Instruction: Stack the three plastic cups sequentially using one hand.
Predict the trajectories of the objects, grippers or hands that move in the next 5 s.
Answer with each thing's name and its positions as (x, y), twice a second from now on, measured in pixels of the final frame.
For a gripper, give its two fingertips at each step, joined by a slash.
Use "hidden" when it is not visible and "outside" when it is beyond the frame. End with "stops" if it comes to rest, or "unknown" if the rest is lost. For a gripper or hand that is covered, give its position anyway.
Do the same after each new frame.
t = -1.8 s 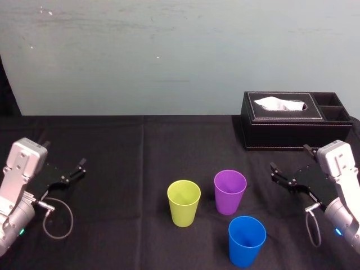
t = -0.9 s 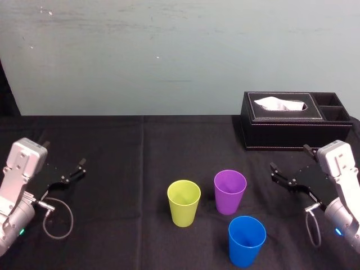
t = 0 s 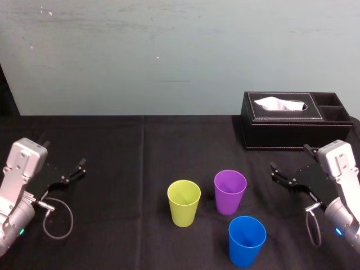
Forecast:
robot's right gripper: (273, 162)/(304, 147) (277, 169)/(309, 152) (285, 204)/(314, 182) (279, 253)/(299, 224) (257, 261)/(276, 229) (245, 263)/(263, 231) (238, 262)/(256, 230) (235, 257)/(254, 227) (231, 251)/(251, 223) (227, 251)/(247, 223) (230, 247)/(245, 226)

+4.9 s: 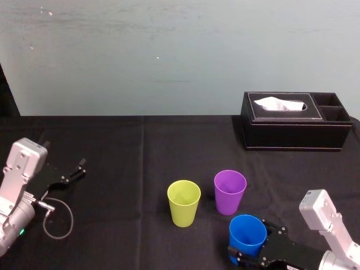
blue plastic cup: (247, 239) (236, 217) (226, 195) (204, 172) (193, 171) (185, 173) (184, 175) (184, 178) (183, 181) (183, 191) (183, 198)
robot's right gripper: (229, 248)/(246, 225) (230, 240)/(245, 219) (214, 206)/(229, 185) (187, 178)/(202, 160) (171, 176)/(185, 158) (169, 178)/(184, 161) (169, 181)/(183, 162) (168, 184)/(182, 166) (168, 187)/(182, 169) (167, 188)/(183, 168) (166, 190)/(185, 166)

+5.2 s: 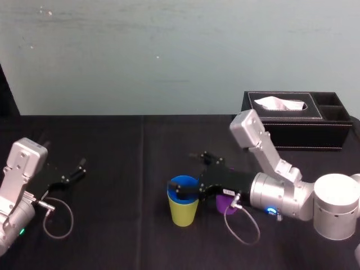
robot's right gripper: (168, 182)/(188, 158) (195, 183)/(218, 160) (233, 211)/(258, 191) (237, 221)/(262, 201) (231, 214)/(256, 196) (227, 207)/(252, 189) (222, 201)/(247, 184) (217, 198)/(242, 181) (213, 197)/(238, 180) (211, 196)/(236, 179) (214, 194)/(233, 181)

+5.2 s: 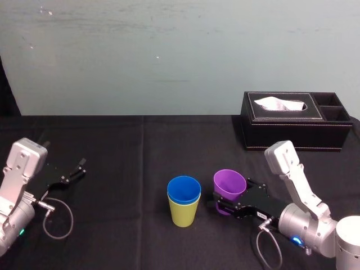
purple plastic cup: (229, 191) (227, 179) (218, 161) (202, 152) (193, 160) (186, 168) (185, 172) (184, 175) (184, 179) (184, 191) (184, 195)
robot's right gripper: (215, 193)/(233, 181) (214, 182)/(232, 168) (204, 163)/(221, 149) (185, 155)/(202, 139) (174, 167)/(191, 150) (172, 172)/(188, 155) (171, 176)/(187, 160) (170, 180)/(187, 164) (170, 185)/(186, 169) (168, 187)/(188, 167) (171, 177)/(194, 155)

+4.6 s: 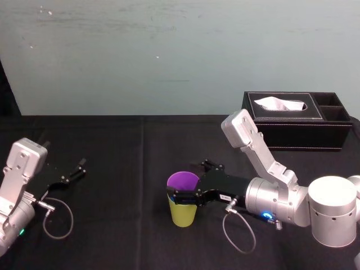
robot's right gripper: (168, 188)/(189, 166) (174, 170)/(199, 149) (208, 162)/(237, 148) (217, 177)/(245, 165) stops

